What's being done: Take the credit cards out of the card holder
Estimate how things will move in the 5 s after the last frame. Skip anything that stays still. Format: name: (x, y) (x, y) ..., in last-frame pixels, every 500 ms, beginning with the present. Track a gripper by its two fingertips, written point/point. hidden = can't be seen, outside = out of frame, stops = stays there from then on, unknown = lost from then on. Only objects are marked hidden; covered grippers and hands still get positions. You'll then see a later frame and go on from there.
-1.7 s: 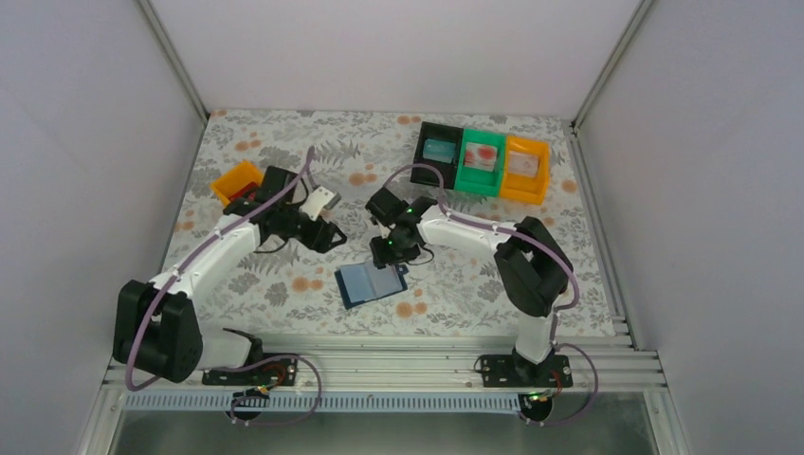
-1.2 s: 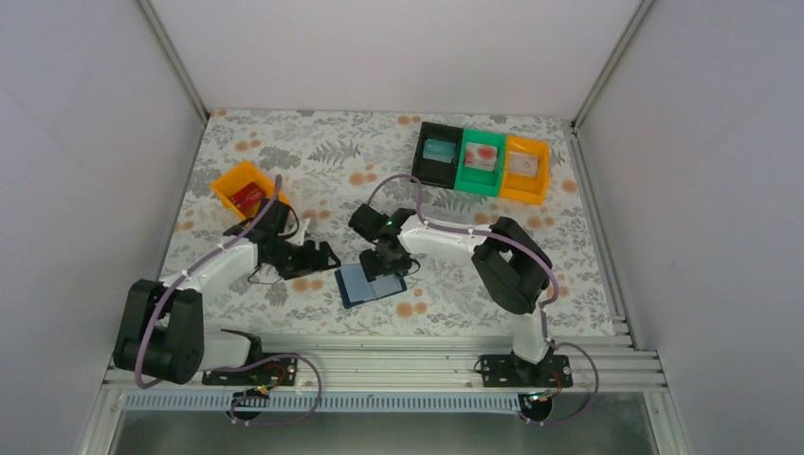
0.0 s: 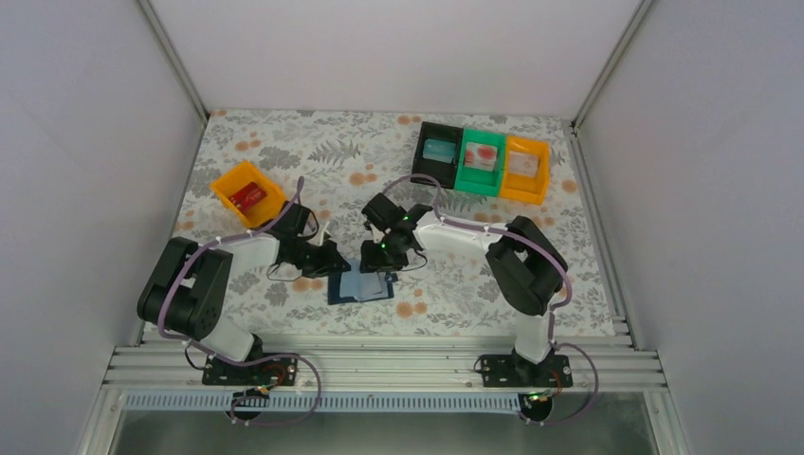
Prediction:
dark blue card holder: (361, 284) (362, 282) (364, 280) (365, 279) (365, 278) (364, 277) (372, 277) (379, 278) stops
white card with black stripe: hidden hidden hidden (353, 275) (353, 274) (353, 273) (361, 273) (368, 274) stops
robot's left gripper: (350, 269)/(350, 269) (349, 269)/(349, 269) (347, 268)/(348, 268) (344, 265)/(344, 265) (335, 261)/(350, 257) (326, 268)/(352, 257) (343, 268)/(352, 263) (348, 269)/(348, 269) (347, 269)/(347, 269) (346, 267)/(359, 259) (348, 264)/(365, 255)
robot's right gripper: (360, 270)/(374, 269) (354, 262)/(368, 262) (370, 267)/(386, 266) (362, 267)/(374, 267) (362, 270)/(371, 271) (362, 270)/(371, 271) (363, 270)/(371, 272) (370, 265)/(378, 267) (378, 269)/(391, 272) (371, 266)/(383, 270) (370, 266)/(381, 269)

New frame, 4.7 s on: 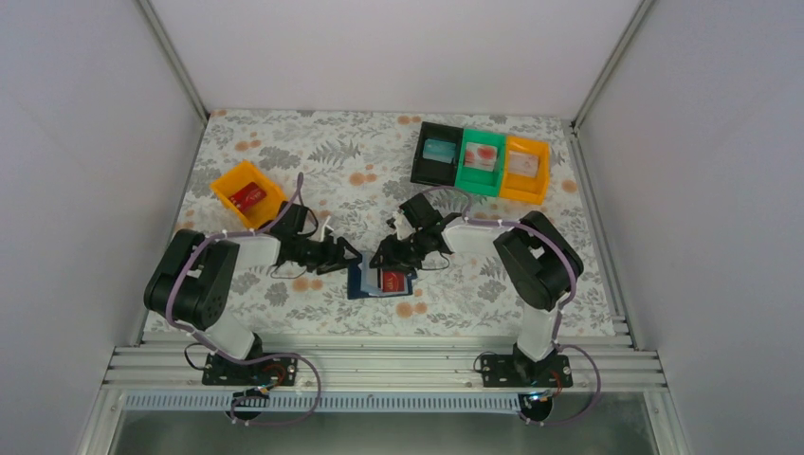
robot's left gripper: (348, 266)/(362, 258) (352, 266)/(367, 258) (366, 264)/(366, 264) stops
robot's right gripper: (370, 266)/(381, 269) (370, 266)/(381, 270) (372, 266)/(382, 270) (385, 264)/(393, 267) (384, 258)/(391, 259) (386, 263)/(388, 263) (383, 263)/(388, 262) (386, 254)/(389, 253) (384, 260)/(387, 260) stops

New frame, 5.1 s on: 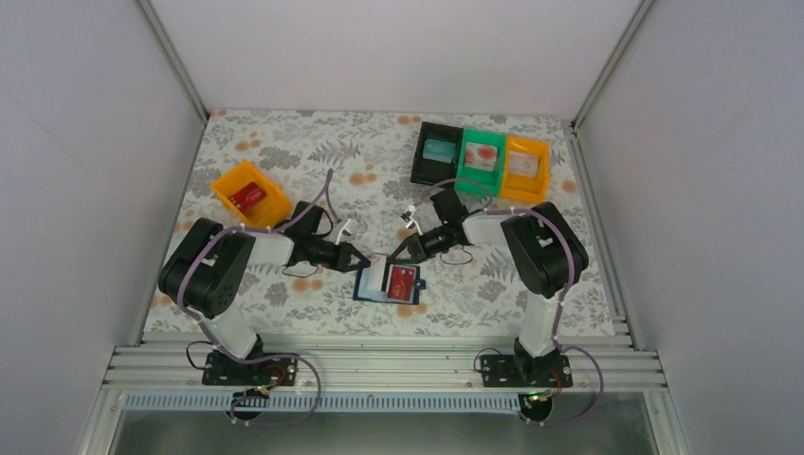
white card with black stripe: (379, 273) (399, 258) (406, 201) (408, 127) (402, 115) (398, 115) (386, 120) (354, 111) (346, 105) (370, 111) (402, 113)
robot's left gripper: (370, 265)/(370, 265) (366, 263)/(371, 264) (375, 217)/(383, 225) (348, 134)/(346, 156) (371, 113)/(373, 146) (392, 129)/(392, 129) (386, 128)/(386, 128) (344, 117)/(344, 117) (336, 106)/(336, 106) (348, 109)/(348, 109) (347, 105)/(357, 147)
robot's right gripper: (390, 261)/(390, 261) (409, 246)/(409, 246) (417, 190)/(418, 189) (431, 121)/(431, 121) (430, 109)/(431, 109) (421, 114)/(421, 113) (416, 129)/(421, 112) (409, 105)/(430, 92) (380, 110)/(392, 110) (362, 102)/(362, 102) (404, 100)/(404, 101)

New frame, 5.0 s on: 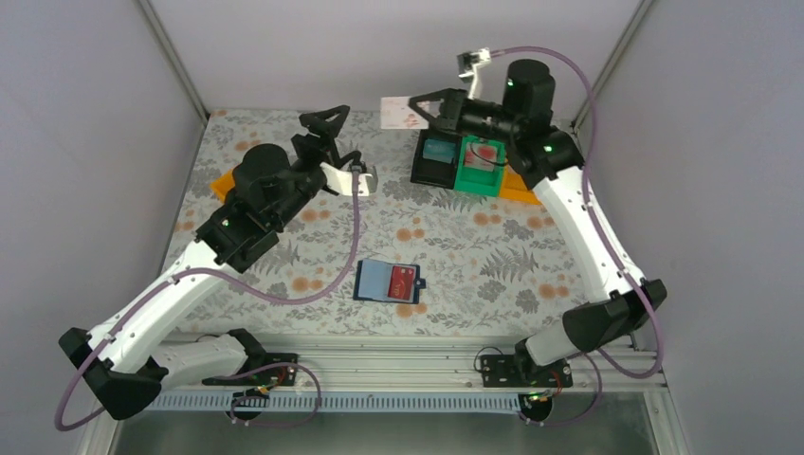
white card with black stripe: (404, 113) (488, 137) (504, 138) (524, 163) stops
robot's left gripper: (345, 107)/(358, 152) (275, 165)/(314, 185) (265, 200)/(300, 207) (262, 205)/(296, 209) (264, 208)/(297, 212) (264, 211)/(297, 213) (264, 212)/(296, 214) (264, 212)/(297, 214) (265, 211)/(297, 213) (268, 209)/(300, 212) (322, 229)/(349, 237)
robot's right gripper: (412, 100)/(412, 100) (498, 128)/(498, 128) (511, 131)/(511, 131) (536, 136)/(537, 136) (538, 142)/(538, 142) (533, 140)/(534, 140) (524, 142)/(524, 142) (523, 138)/(531, 144) (529, 132)/(545, 142) (525, 134)/(543, 146) (496, 133)/(518, 142)

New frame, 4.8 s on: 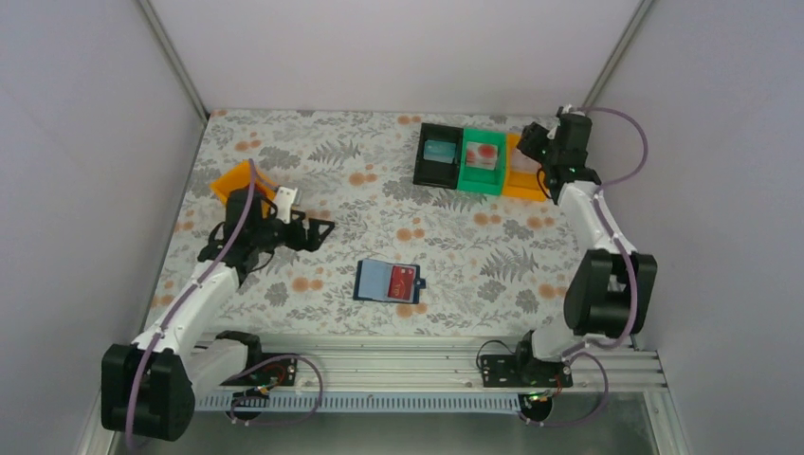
dark blue card holder: (387, 282) (387, 282) (387, 282) (385, 281) (384, 280) (390, 246) (387, 206) (383, 203) (383, 194) (382, 184) (368, 189)
robot's left gripper: (305, 216)/(333, 224) (331, 259)/(357, 262) (343, 275)/(365, 275) (360, 275)/(377, 276) (371, 284)/(372, 284) (385, 232)/(386, 233) (366, 197)/(366, 200) (364, 198)/(364, 200) (328, 165)/(343, 180) (340, 163)/(345, 175) (359, 183)/(363, 193)
robot's right gripper: (525, 127)/(546, 139) (428, 245)/(449, 248) (410, 288)/(428, 291) (400, 281)/(415, 285) (396, 279)/(411, 282) (413, 223)/(433, 217) (416, 210)/(421, 184) (400, 213)/(401, 197) (398, 195)/(399, 194) (397, 186)/(398, 185) (376, 192)/(376, 190)

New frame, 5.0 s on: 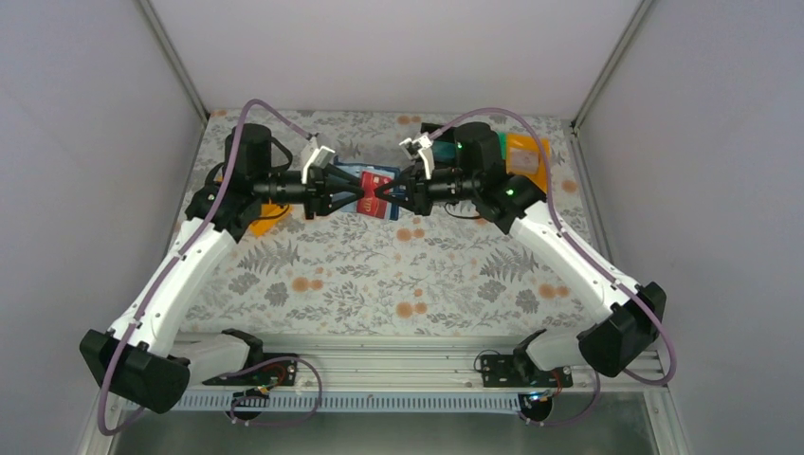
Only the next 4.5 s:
dark blue card holder: (367, 190) (362, 188) (359, 184) (362, 187) (375, 196) (382, 207) (377, 220) (379, 224) (350, 202) (337, 193)
robot's left gripper: (360, 184)/(363, 193) (359, 186)/(359, 188) (358, 177)/(358, 179) (356, 204)/(356, 204) (353, 229)/(353, 229) (339, 181)/(350, 214) (364, 225)/(363, 227) (363, 233)/(363, 234) (343, 209)/(343, 209) (339, 197)/(340, 198)
robot's right gripper: (375, 192)/(376, 190) (371, 191)/(372, 190) (367, 182)/(368, 181) (370, 200)/(371, 198) (379, 222)/(380, 221) (387, 201)/(387, 199) (377, 215)/(377, 213) (386, 213)/(386, 211) (412, 161)/(424, 155) (336, 199)/(354, 183)

